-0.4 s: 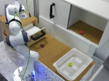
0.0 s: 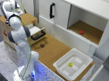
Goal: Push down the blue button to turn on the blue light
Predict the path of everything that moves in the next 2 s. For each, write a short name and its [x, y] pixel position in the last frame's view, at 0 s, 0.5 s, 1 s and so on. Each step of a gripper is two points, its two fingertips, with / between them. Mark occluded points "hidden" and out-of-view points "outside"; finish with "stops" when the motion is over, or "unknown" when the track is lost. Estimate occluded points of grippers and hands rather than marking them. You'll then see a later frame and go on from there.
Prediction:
gripper: [17, 16]/[11, 17] [14, 17]/[8, 19] [13, 17]/[10, 18] [12, 18]/[12, 18] [12, 19]/[12, 19]

